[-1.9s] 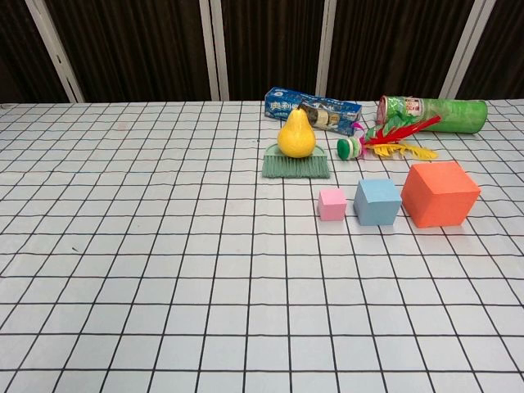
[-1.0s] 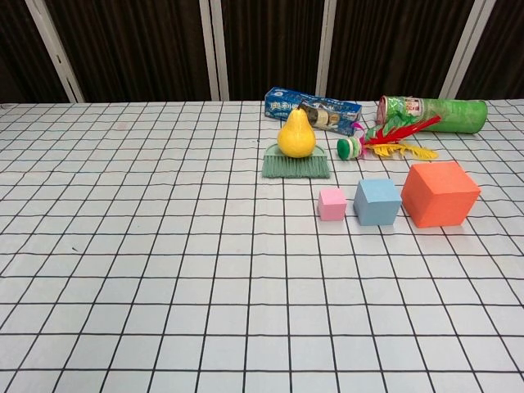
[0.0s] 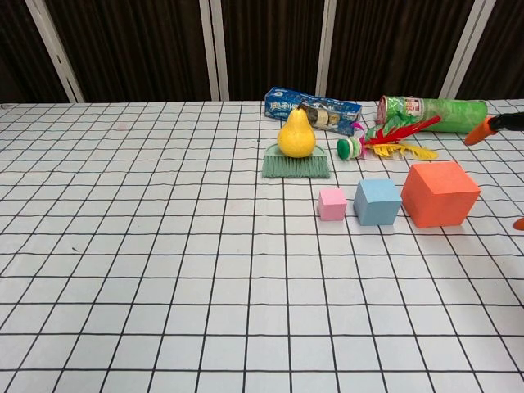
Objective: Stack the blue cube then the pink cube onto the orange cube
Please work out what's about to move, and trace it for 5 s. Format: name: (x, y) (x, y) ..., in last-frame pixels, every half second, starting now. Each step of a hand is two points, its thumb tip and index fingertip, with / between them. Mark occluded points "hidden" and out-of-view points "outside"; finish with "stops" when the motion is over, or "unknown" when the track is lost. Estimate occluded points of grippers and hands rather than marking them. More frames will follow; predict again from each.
blue cube: (377, 201) (377, 201) (377, 201) (377, 201) (377, 201) (377, 201) (377, 201) (377, 201) (375, 196) (380, 167) (408, 149)
robot hand: (514, 226)/(466, 142) (432, 205)/(404, 136) (389, 203)/(380, 145) (370, 207)/(365, 153) (368, 214)/(360, 162) (379, 214)/(368, 168) (380, 213)/(371, 174) (374, 208)/(370, 178) (371, 200)/(368, 174) (377, 171)/(374, 143) (407, 153)/(400, 124)

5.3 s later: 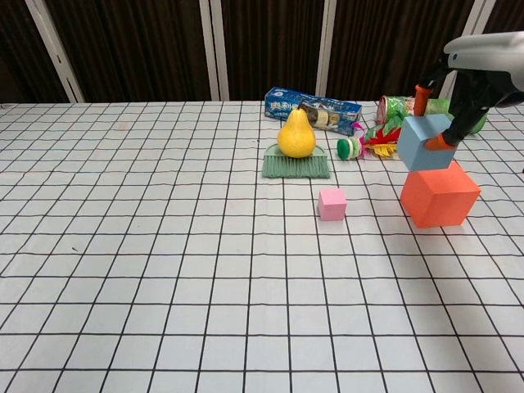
blue cube: (427, 142) (438, 148) (443, 150) (448, 152) (449, 154) (450, 156) stops
robot hand: (427, 145)/(418, 117) (437, 150)/(427, 124) (442, 152)/(432, 126) (448, 154)/(438, 129) (449, 156)/(439, 131) (450, 157)/(440, 133) (450, 159)/(440, 135) (450, 158)/(436, 129) (452, 154)/(431, 115) (455, 157)/(428, 110) (417, 146)/(392, 96)

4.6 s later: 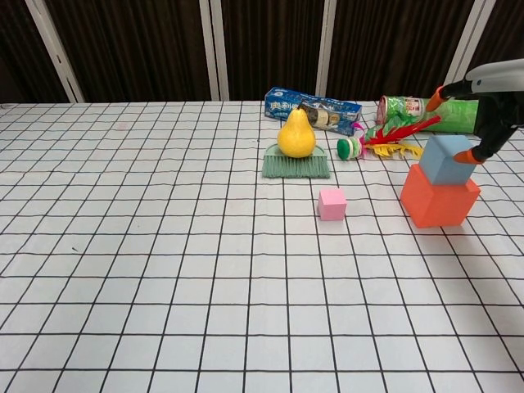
pink cube: (332, 204) (332, 204) (332, 204) (332, 204) (332, 204) (332, 206) (332, 208) (330, 205) (327, 179) (376, 120) (421, 119)
robot hand: (455, 157)/(427, 110) (407, 143)/(384, 92) (346, 179)/(327, 124) (331, 204)/(316, 159) (336, 218)/(325, 183) (337, 217)/(330, 189) (336, 216)/(332, 193) (331, 211)/(330, 190) (329, 185)/(327, 163) (376, 125)/(374, 103) (424, 124)/(418, 101)

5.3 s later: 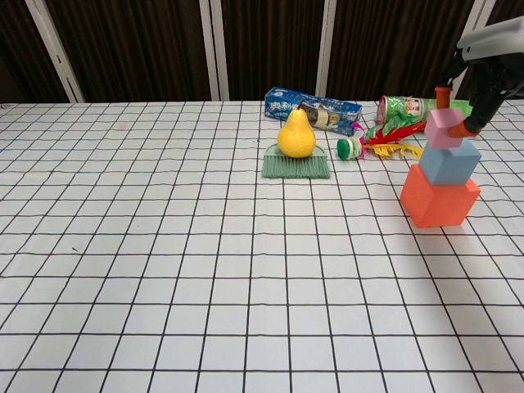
pink cube: (445, 128) (459, 120) (465, 120) (456, 125) (458, 131) (459, 134) (462, 134) (461, 131) (457, 128) (456, 124) (460, 120)
robot hand: (450, 133)/(442, 111) (463, 124)/(457, 104) (471, 123)/(462, 102) (463, 128)/(453, 108) (464, 134)/(454, 115) (466, 137)/(455, 118) (470, 137)/(454, 115) (480, 132)/(442, 94) (476, 124)/(446, 104) (468, 122)/(448, 110) (469, 122)/(452, 106)

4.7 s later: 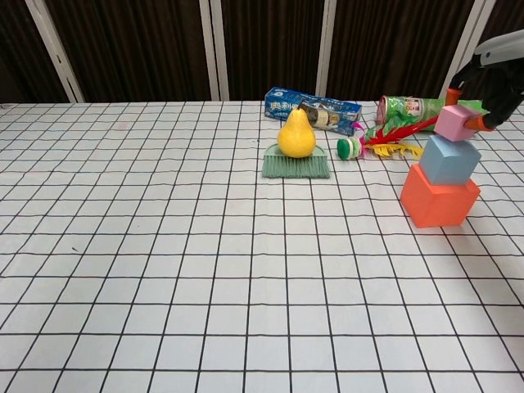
pink cube: (457, 123) (462, 119) (461, 123) (458, 125) (461, 127) (466, 130) stops
robot hand: (466, 124)/(449, 109) (471, 120)/(454, 105) (469, 125)/(454, 108) (463, 128)/(453, 111) (467, 129)/(457, 112) (472, 132)/(463, 115) (472, 135)/(463, 118) (471, 135)/(462, 118) (471, 135)/(462, 119) (472, 141)/(459, 118) (487, 158)/(458, 101)

